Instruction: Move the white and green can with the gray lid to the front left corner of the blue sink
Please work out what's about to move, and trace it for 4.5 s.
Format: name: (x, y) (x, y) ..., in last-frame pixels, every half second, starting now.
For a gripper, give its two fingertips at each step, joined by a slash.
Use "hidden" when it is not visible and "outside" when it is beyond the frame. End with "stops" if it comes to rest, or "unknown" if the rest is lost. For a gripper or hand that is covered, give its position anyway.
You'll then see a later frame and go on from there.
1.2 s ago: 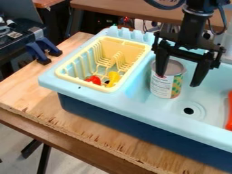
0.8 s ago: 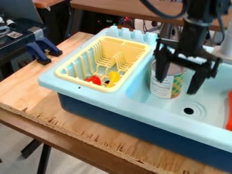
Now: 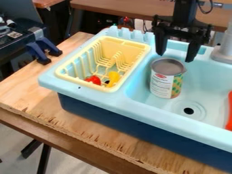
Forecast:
white and green can with gray lid: (167, 78) (167, 78) (165, 81) (165, 82) (163, 86) (163, 93) (159, 96) (154, 98) stops
black robot gripper: (160, 55)/(188, 61) (165, 52)/(192, 59) (159, 67)/(187, 76) (156, 73)/(185, 80) (153, 79)/(184, 85) (152, 88)/(184, 95) (150, 96)/(185, 104) (148, 103)/(186, 112) (154, 82)/(192, 88) (159, 69)/(197, 75)

